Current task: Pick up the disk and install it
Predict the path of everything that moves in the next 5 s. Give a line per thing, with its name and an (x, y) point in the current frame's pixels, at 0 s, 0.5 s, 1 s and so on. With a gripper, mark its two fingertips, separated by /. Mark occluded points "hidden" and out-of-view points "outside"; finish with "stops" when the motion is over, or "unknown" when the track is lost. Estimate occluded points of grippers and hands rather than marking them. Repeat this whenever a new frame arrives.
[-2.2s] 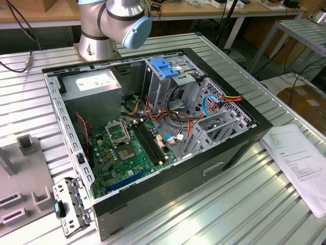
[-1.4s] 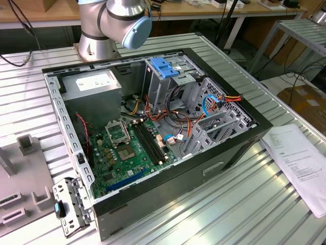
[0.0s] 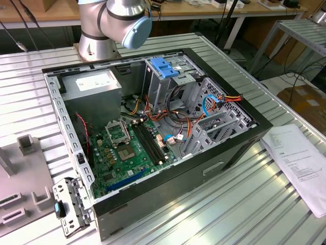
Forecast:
hard disk in blue caddy: hidden hidden hidden hidden hidden hidden (3, 39) (6, 34) (14, 34) (23, 37) (30, 40)
gripper: outside outside outside outside outside outside outside outside outside outside (2, 23)/(5, 32)

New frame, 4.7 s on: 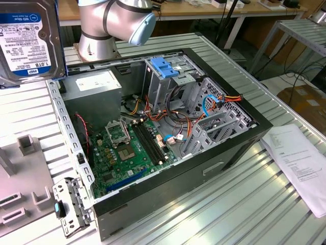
hard disk in blue caddy: (24, 38) (33, 41) (41, 43) (47, 44) (59, 44) (72, 44) (87, 44) (95, 47) (100, 50) (103, 53) (112, 54)
gripper: outside (7, 23)/(10, 33) (20, 25)/(24, 34) (27, 27)/(31, 36) (39, 27)/(44, 36) (53, 28)/(58, 36) (71, 28)/(76, 36) (79, 30)/(85, 38) (83, 36)/(89, 44) (87, 38)/(93, 47) (97, 39)/(104, 47)

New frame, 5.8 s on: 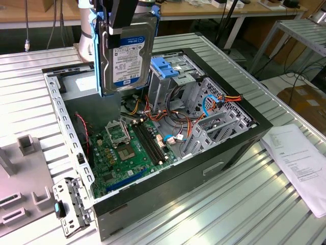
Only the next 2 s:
hard disk in blue caddy: (125, 55) (133, 59) (140, 62) stops
gripper: (112, 40)/(119, 49) (120, 45)/(127, 54) (125, 47)/(132, 56) stops

